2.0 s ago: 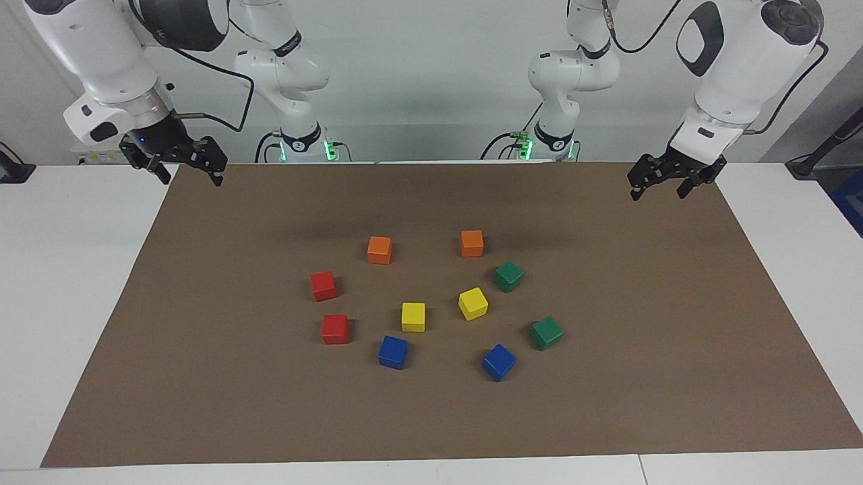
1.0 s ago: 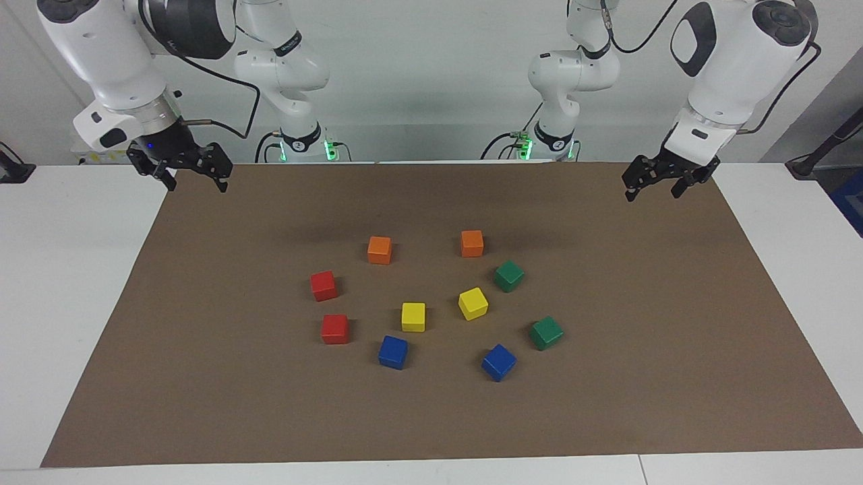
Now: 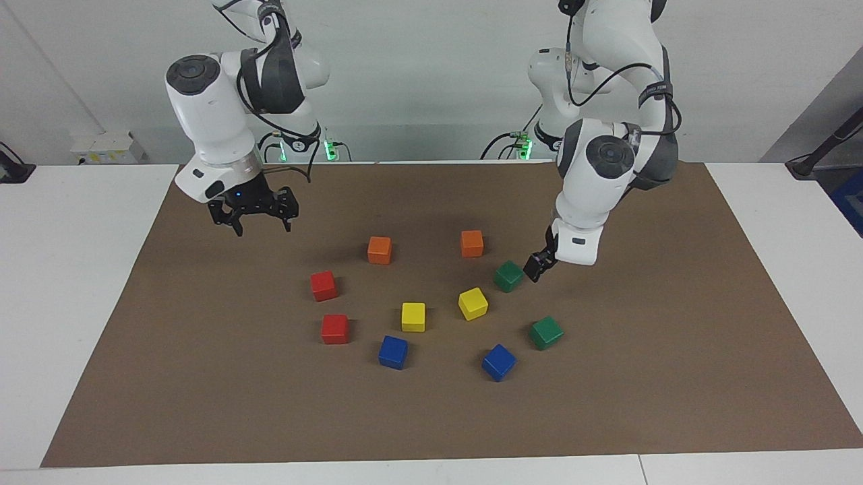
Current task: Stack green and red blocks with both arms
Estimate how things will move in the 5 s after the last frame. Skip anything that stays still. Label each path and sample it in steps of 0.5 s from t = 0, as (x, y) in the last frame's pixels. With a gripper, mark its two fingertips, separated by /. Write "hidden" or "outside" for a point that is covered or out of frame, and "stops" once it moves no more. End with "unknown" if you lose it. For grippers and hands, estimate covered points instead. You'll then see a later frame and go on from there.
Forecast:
red block: (324, 286) (324, 286) (324, 286) (324, 286) (324, 286) (324, 286) (323, 286) (293, 287) (240, 285) (211, 277) (222, 275)
green block: (508, 275) (508, 275) (508, 275) (508, 275) (508, 275) (508, 275) (538, 272) (617, 272) (658, 284) (655, 297) (654, 298)
robot's left gripper: (536, 279)/(565, 260) (509, 285)/(535, 264) (507, 289)/(532, 269) (500, 288)/(525, 269) (499, 288)/(524, 270) (498, 288)/(524, 270) (510, 283)/(526, 272) (622, 275)/(642, 270) (641, 289)/(663, 288) (644, 298)/(665, 298) (644, 300)/(664, 299)
robot's right gripper: (242, 233)/(286, 229) (268, 252)/(310, 246) (288, 273)/(329, 267) (297, 290)/(335, 284) (307, 295)/(345, 289) (305, 294)/(342, 288) (306, 293)/(340, 288) (294, 296)/(317, 294) (222, 291)/(245, 292) (204, 281)/(228, 280) (215, 280)/(237, 278)

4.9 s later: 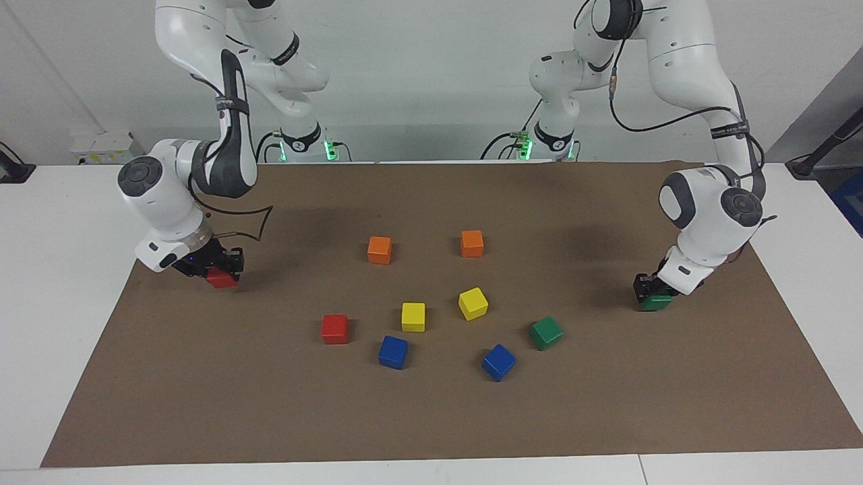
green block: (546, 333) (546, 333) (546, 333) (546, 333) (546, 333) (546, 333) (546, 333) (548, 331) (567, 319) (617, 300) (676, 285)
robot's left gripper: (643, 299)/(665, 299) (638, 301)/(671, 299) (645, 307)/(680, 300) (594, 320)/(625, 305) (554, 337)/(585, 320) (541, 345)/(570, 326) (539, 344)/(568, 326) (534, 344)/(562, 325) (547, 329)/(563, 317) (612, 301)/(632, 293) (668, 284)/(691, 283)
robot's right gripper: (212, 280)/(235, 278) (218, 281)/(240, 279) (220, 284)/(242, 282) (221, 286)/(243, 284) (214, 285)/(248, 283) (208, 286)/(246, 283) (217, 284)/(262, 280) (277, 300)/(322, 294) (298, 320)/(341, 316) (299, 327)/(341, 324) (309, 331)/(348, 328)

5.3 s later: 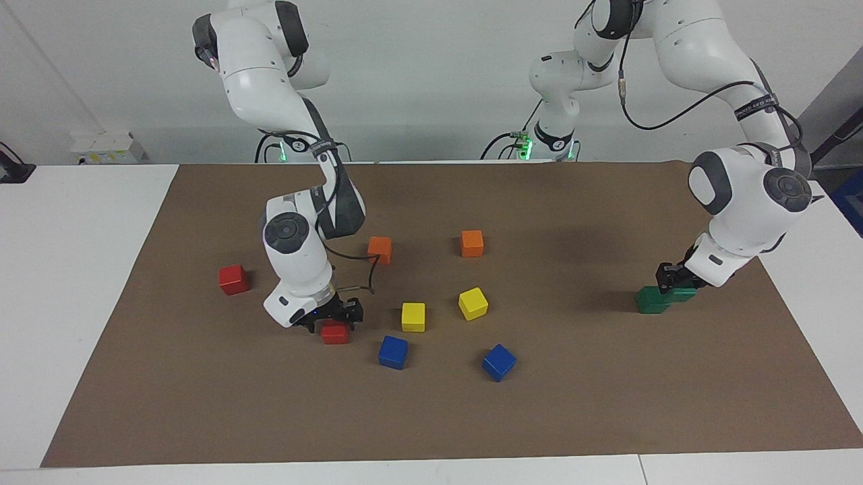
red block: (334, 329) (333, 329) (288, 319) (241, 294) (222, 272) (223, 267) stops
robot's right gripper: (312, 330)/(350, 328) (324, 329)/(347, 328) (279, 318)/(304, 318) (230, 293)/(255, 290) (213, 273)/(238, 269) (215, 268)/(238, 263) stops

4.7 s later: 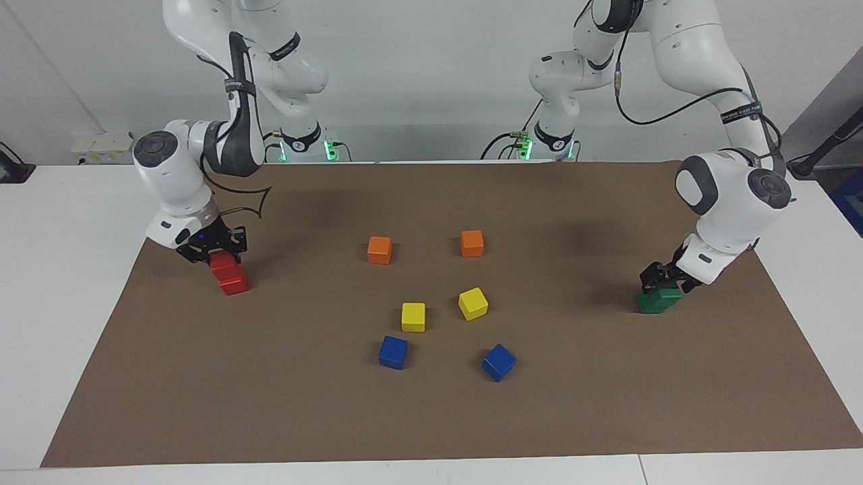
robot's left gripper: (649, 291)/(686, 289) (659, 264)/(697, 263) (666, 206)/(707, 205) (669, 187)/(709, 185) (659, 195)/(701, 195) (661, 193)/(702, 192) (657, 193)/(698, 192) (639, 189)/(682, 188) (629, 194)/(673, 193) stops
robot's right gripper: (214, 266)/(237, 261) (214, 266)/(237, 261) (214, 266)/(237, 261) (214, 266)/(237, 261) (214, 267)/(237, 261) (206, 266)/(243, 258) (204, 266)/(244, 258) (192, 253)/(237, 244) (159, 168)/(212, 162) stops

